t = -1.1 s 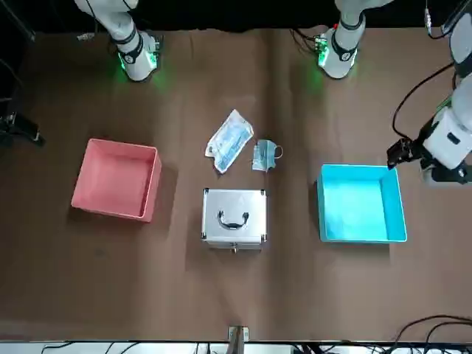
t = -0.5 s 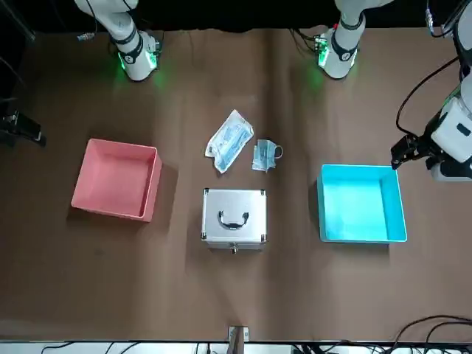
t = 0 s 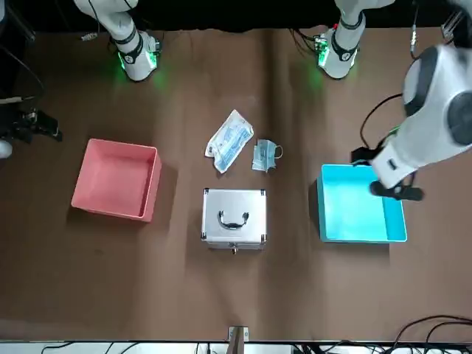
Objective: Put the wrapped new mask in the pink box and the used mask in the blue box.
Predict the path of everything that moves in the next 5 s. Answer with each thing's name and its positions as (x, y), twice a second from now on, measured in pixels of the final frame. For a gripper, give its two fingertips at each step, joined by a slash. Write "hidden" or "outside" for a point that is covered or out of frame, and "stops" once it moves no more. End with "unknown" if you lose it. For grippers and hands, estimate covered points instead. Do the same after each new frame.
folded blue used mask: (265, 155) (265, 155) (265, 155) (265, 155) (265, 155) (272, 159) (305, 177) (337, 195) (356, 206) (355, 205) (352, 204)
left gripper: (62, 135)/(60, 141) (86, 132)/(85, 139) (126, 143)/(127, 150) (164, 157)/(166, 165) (184, 155)/(186, 162) (200, 155)/(203, 163) (205, 153)/(208, 160) (211, 150)/(214, 158) (216, 148)/(219, 155) (221, 144)/(223, 152) (221, 142)/(223, 149)
right gripper: (353, 159)/(354, 164) (315, 152)/(316, 158) (280, 146)/(280, 154) (259, 145)/(258, 157) (258, 146)/(257, 159) (265, 152)/(265, 159) (301, 166)/(301, 172) (337, 180)/(337, 186) (357, 190)/(358, 195) (355, 194)/(355, 199) (353, 195)/(354, 202)

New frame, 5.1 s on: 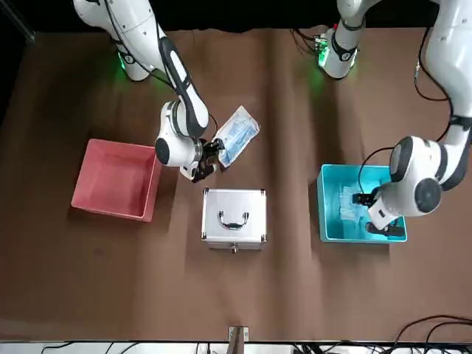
wrapped mask in plastic packet: (237, 136) (236, 136) (233, 134) (214, 131) (177, 146) (141, 166) (117, 170) (118, 179) (122, 186) stops
left gripper: (221, 142)/(223, 148) (219, 142)/(221, 148) (216, 141)/(217, 146) (202, 138)/(203, 142) (160, 153)/(162, 157) (120, 171)/(120, 174) (94, 172)/(94, 176) (95, 177)/(95, 182) (94, 181)/(97, 189) (76, 175)/(87, 191) (68, 164)/(74, 177)
right gripper: (353, 195)/(354, 203) (374, 173)/(375, 181) (381, 156)/(383, 162) (383, 153)/(385, 159) (382, 155)/(384, 161) (378, 148)/(380, 154) (376, 142)/(379, 148) (374, 145)/(376, 151) stops

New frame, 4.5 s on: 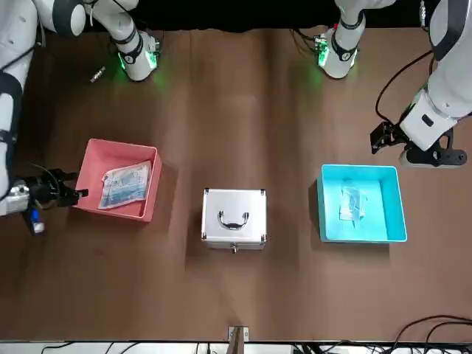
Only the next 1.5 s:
left gripper: (77, 176)/(88, 192) (69, 165)/(75, 178) (60, 154)/(62, 163) (54, 145)/(52, 151)

